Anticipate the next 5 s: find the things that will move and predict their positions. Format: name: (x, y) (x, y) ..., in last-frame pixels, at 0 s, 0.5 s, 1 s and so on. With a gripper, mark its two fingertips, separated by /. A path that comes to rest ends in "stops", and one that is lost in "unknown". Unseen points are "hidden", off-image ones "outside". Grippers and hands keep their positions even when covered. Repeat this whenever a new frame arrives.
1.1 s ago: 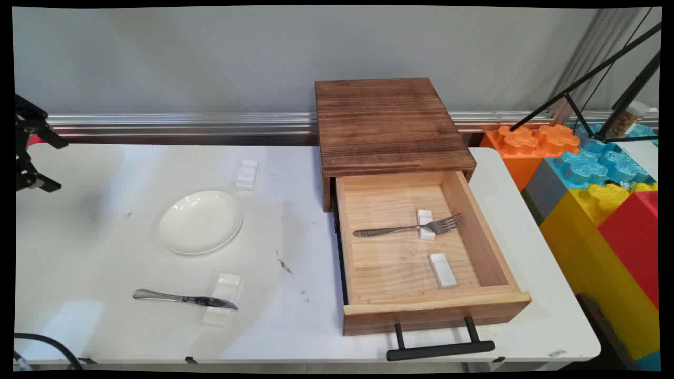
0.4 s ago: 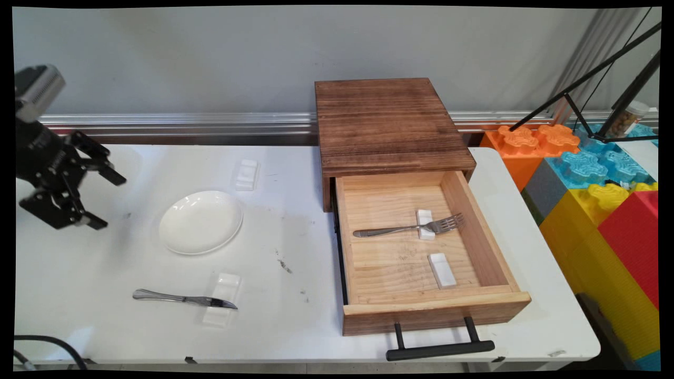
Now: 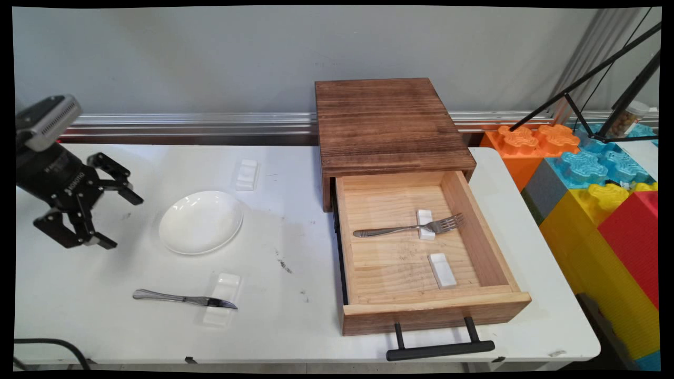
silver table knife: (185, 299) (185, 299) (185, 299) (185, 299) (185, 299) (185, 299) (185, 296) (181, 290) (186, 268) (229, 232) (304, 205)
black robot gripper: (140, 201)/(114, 245) (156, 230)/(124, 274) (168, 258)/(135, 303) (181, 274)/(150, 318) (189, 277)/(160, 321) (192, 279)/(172, 316) (189, 292)/(185, 301) (185, 287)/(180, 296) (191, 265)/(184, 274) (230, 229)/(224, 240) (300, 203)/(296, 215)

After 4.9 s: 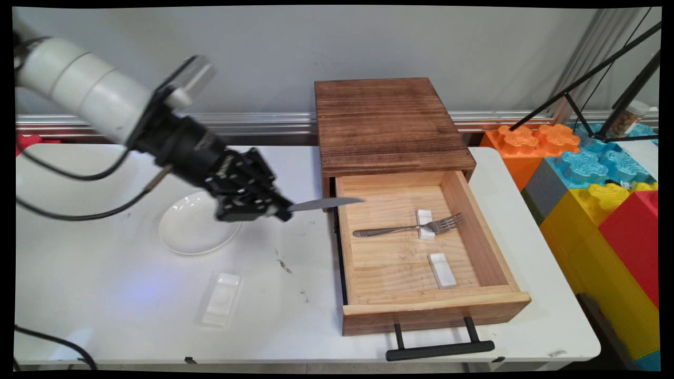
silver table knife: (296, 207) (355, 192) (396, 201) (426, 222) (439, 234) (440, 244) (438, 253) (433, 259) (428, 263) (431, 264) (428, 274)
black robot gripper: (292, 205)/(288, 217) (352, 191)/(349, 203) (393, 198)/(391, 210) (425, 219)/(425, 229) (438, 231)/(438, 241) (440, 242)/(440, 251) (438, 249)/(438, 259) (432, 256)/(432, 265) (426, 261)/(426, 270) (430, 262)/(430, 271) (430, 263)/(433, 287)

